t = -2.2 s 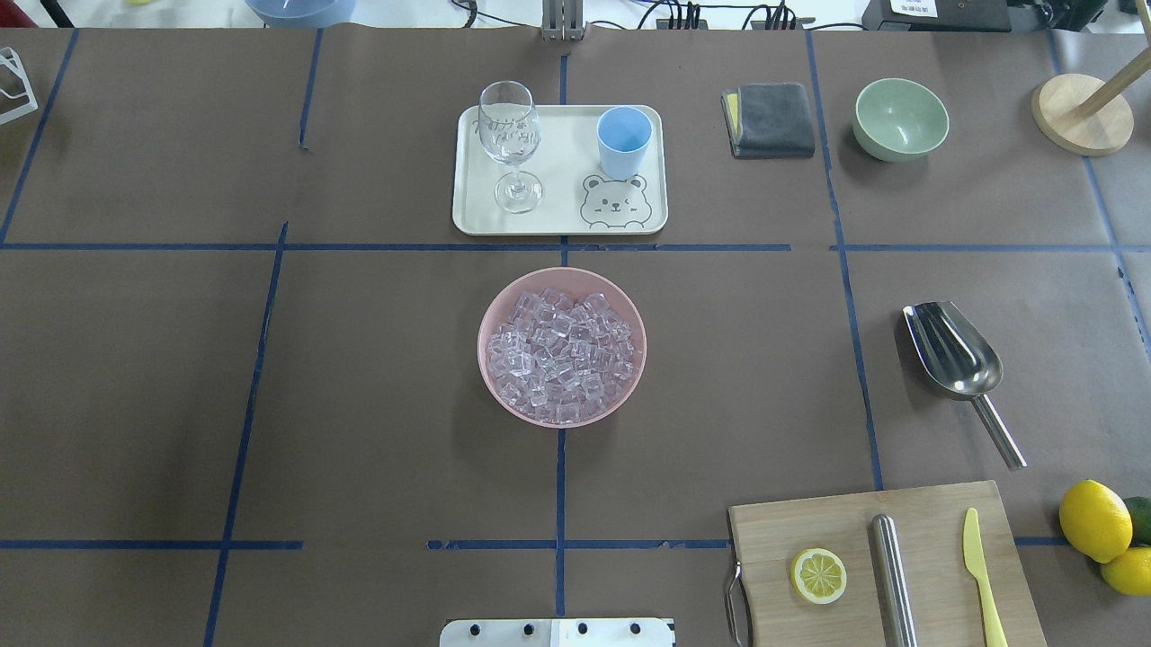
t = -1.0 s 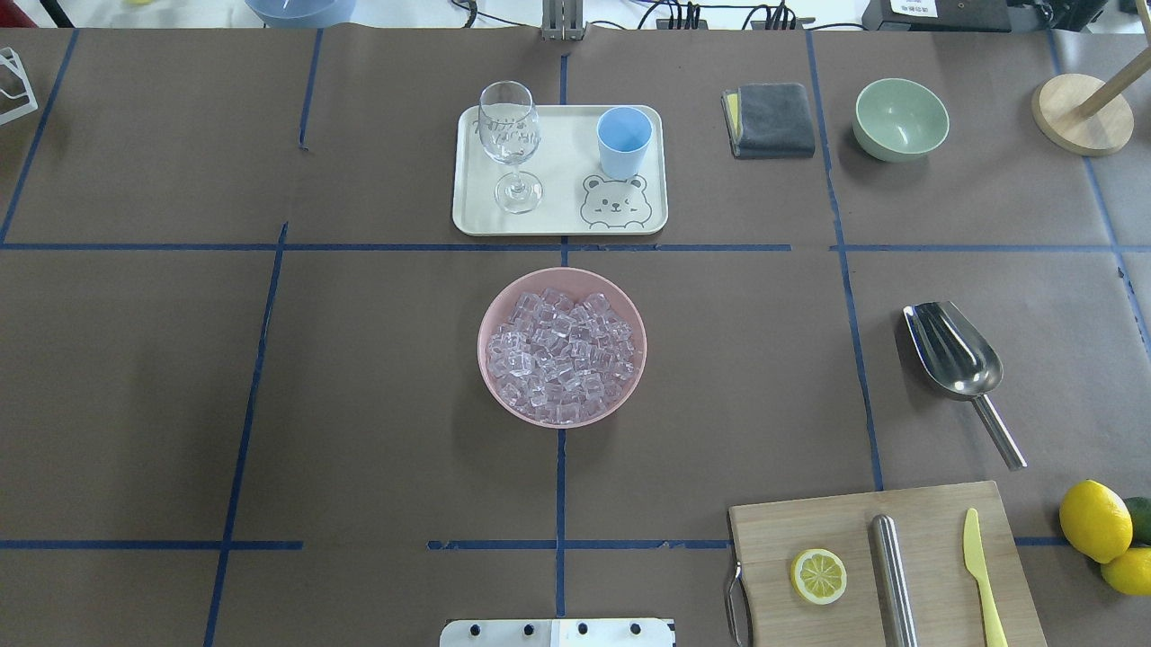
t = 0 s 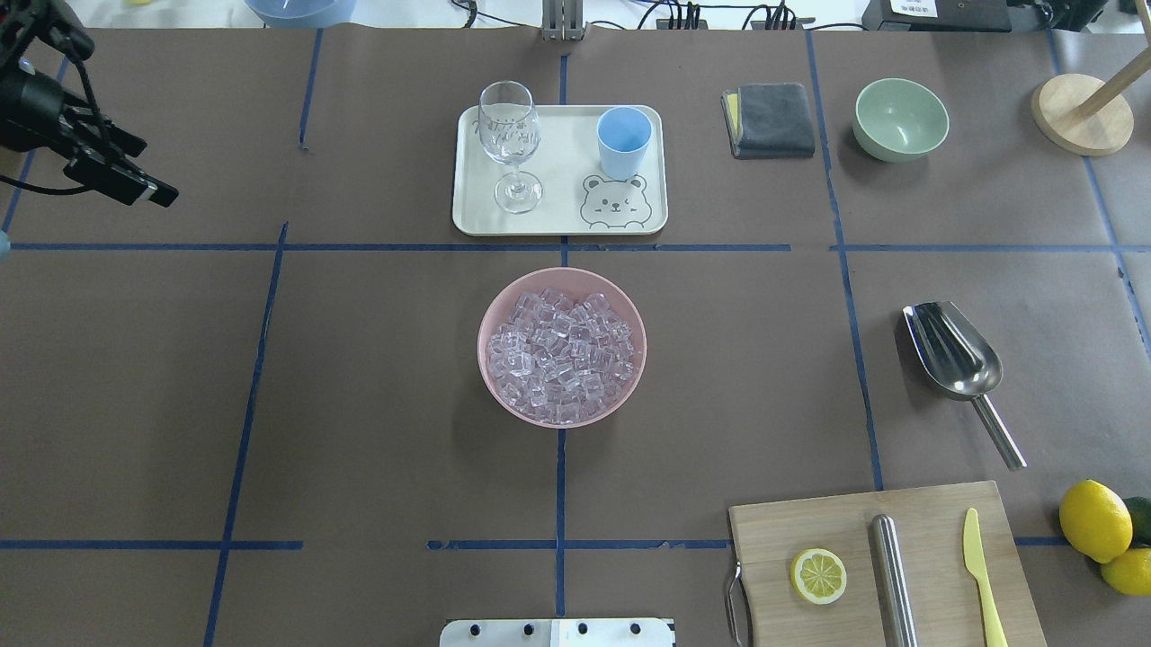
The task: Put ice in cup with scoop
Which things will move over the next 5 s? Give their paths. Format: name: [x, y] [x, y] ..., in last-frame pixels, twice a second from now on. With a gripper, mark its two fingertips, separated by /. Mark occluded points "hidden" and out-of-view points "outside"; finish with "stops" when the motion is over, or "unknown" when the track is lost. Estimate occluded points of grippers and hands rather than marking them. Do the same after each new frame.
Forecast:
metal scoop: [959, 365] [959, 365] [959, 365] [959, 365] [959, 365] [959, 365] [957, 358] [955, 344] [944, 323] [905, 276] [862, 246]
robot's left gripper: [149, 159]/[176, 203] [232, 185]/[254, 234] [287, 206]/[299, 264] [328, 254]/[333, 314] [327, 259]/[332, 317] [327, 261]/[332, 318] [327, 261]/[333, 318] [339, 265]/[344, 322] [343, 265]/[348, 323] [347, 262]/[351, 320] [358, 256]/[361, 316]
robot's right gripper: outside [1039, 258]/[1103, 259] [973, 334]/[1038, 330] [964, 401]/[1031, 392] [956, 423]/[1021, 411] [950, 427]/[1006, 416] [961, 428]/[992, 421] [969, 425]/[983, 422] [961, 383]/[976, 379] [914, 324]/[930, 320] [887, 317]/[902, 307]

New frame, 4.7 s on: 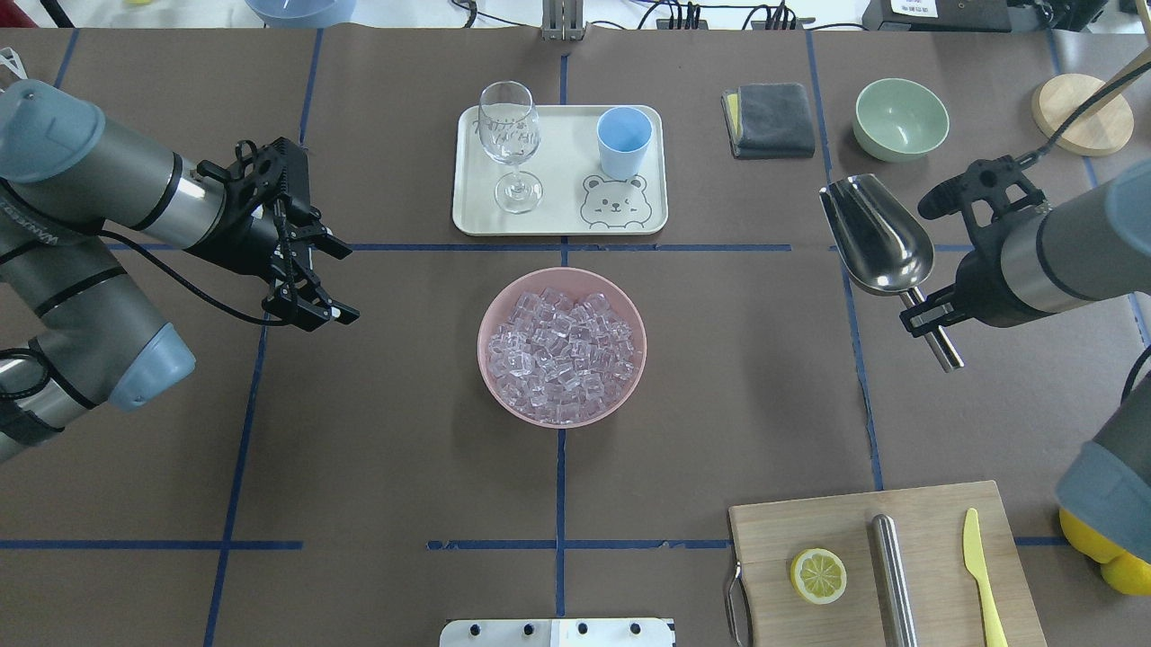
metal scoop: [887, 253] [840, 240] [801, 242] [777, 300] [739, 360] [689, 361] [680, 332] [670, 329] [654, 333] [638, 336] [626, 338]
robot's left gripper: [350, 260]/[354, 319] [365, 254]/[367, 316] [393, 286]/[391, 349] [431, 304]/[430, 369] [454, 330]/[453, 394] [468, 337]/[467, 399] [477, 335]/[477, 398] [485, 332]/[485, 395] stops
robot's right gripper: [902, 322]/[918, 315] [880, 303]/[892, 289] [870, 272]/[877, 254] [855, 312]/[859, 293] [814, 373]/[816, 353] [770, 365]/[771, 346] [742, 320]/[742, 301] [727, 317]/[725, 298] [713, 333]/[712, 315] [696, 337]/[695, 319] [681, 333]/[679, 316]

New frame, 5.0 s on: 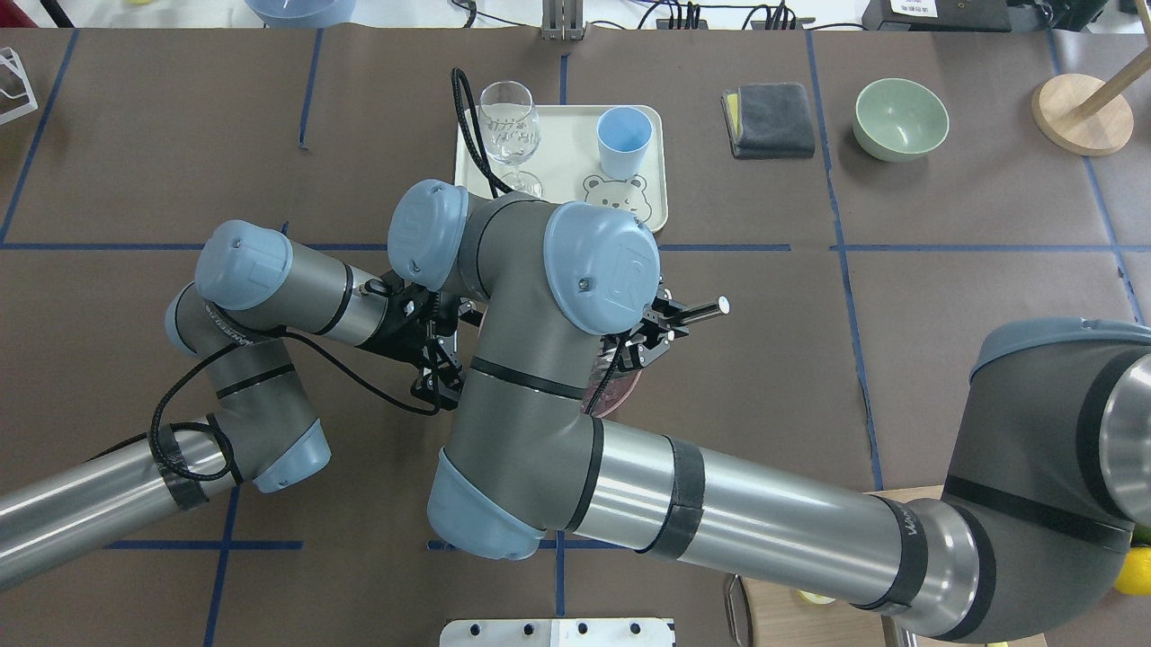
metal scoop: [626, 338] [604, 344] [608, 347] [620, 342] [615, 335] [614, 328] [616, 322] [623, 305] [640, 256] [681, 173] [727, 99]
small heap of clear ice cubes: hidden [561, 350] [563, 349] [564, 341] [562, 336] [566, 331] [573, 327] [582, 310] [601, 261] [651, 178] [705, 104]
robot's left gripper: [489, 330]/[489, 394] [491, 329]/[490, 393] [492, 329]/[491, 392] [491, 329]/[491, 392] [492, 328]/[492, 391] [491, 327]/[491, 390] [491, 327]/[491, 390] [493, 326]/[493, 389] [486, 318]/[487, 380] [445, 264]/[452, 325] [330, 178]/[347, 238]
robot's right gripper: [680, 333]/[679, 316] [694, 339]/[692, 322] [689, 338]/[687, 322] [691, 336]/[690, 319] [678, 336]/[677, 320] [670, 337]/[669, 321] [681, 329]/[680, 313] [688, 323]/[687, 307] [707, 280]/[707, 264] [746, 205]/[748, 189] [784, 151]/[790, 137]

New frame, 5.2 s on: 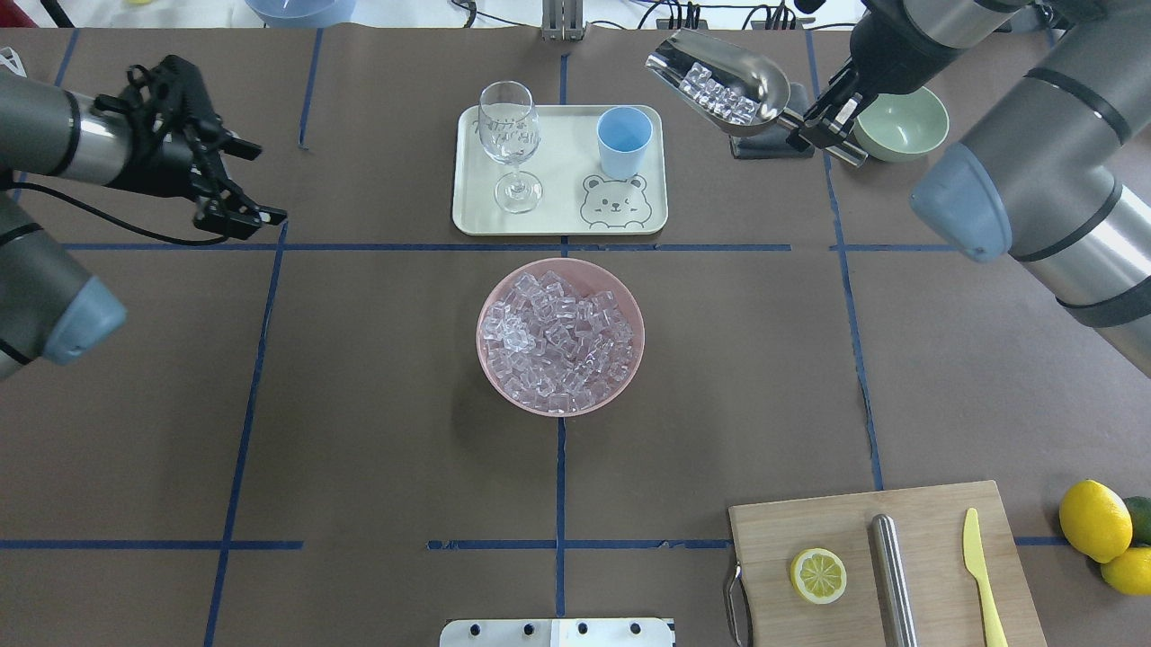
metal scoop: [737, 90] [738, 111] [739, 133] [718, 135] [696, 137] [691, 139] [684, 142] [715, 152] [805, 174] [895, 195] [958, 241]
small heap of clear ice cubes: [716, 93] [719, 113] [721, 133] [692, 132] [662, 131] hidden hidden hidden hidden [622, 137] [622, 137]
robot's left gripper: [262, 161]/[284, 220] [68, 138]/[107, 187] outside/[18, 164] outside outside outside outside outside outside outside outside
robot's right gripper: [792, 146]/[800, 133] [806, 162]/[817, 153] [775, 183]/[787, 174] [747, 175]/[759, 167] [723, 180]/[737, 172] [713, 179]/[728, 171] [712, 177]/[728, 169] [714, 172]/[730, 164] [799, 201]/[816, 195] [916, 244]/[934, 239] [998, 306]/[1014, 302]

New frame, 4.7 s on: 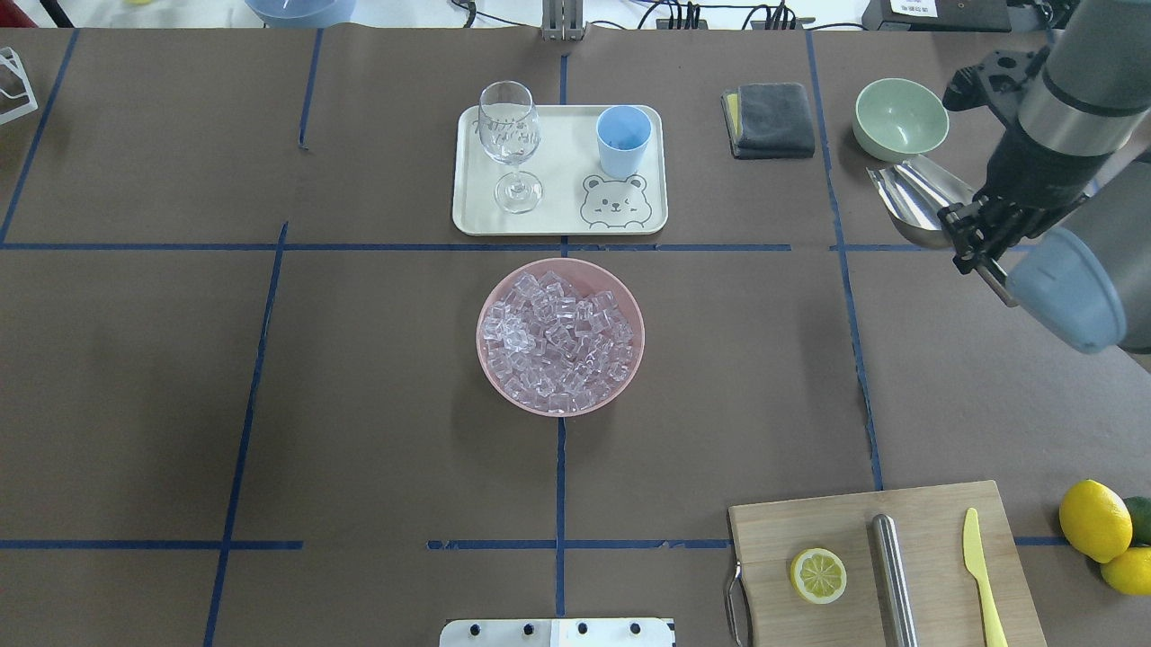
metal scoop: [935, 216] [978, 265] [993, 312] [945, 342] [930, 357] stops
robot's right gripper: [961, 271]/[978, 267] [1016, 328]/[1033, 325] [996, 370]/[1012, 369] [944, 401]/[960, 400] [935, 412]/[952, 411] [920, 408]/[985, 406] [935, 356]/[1005, 356] [1059, 278]/[1126, 271] outside outside outside

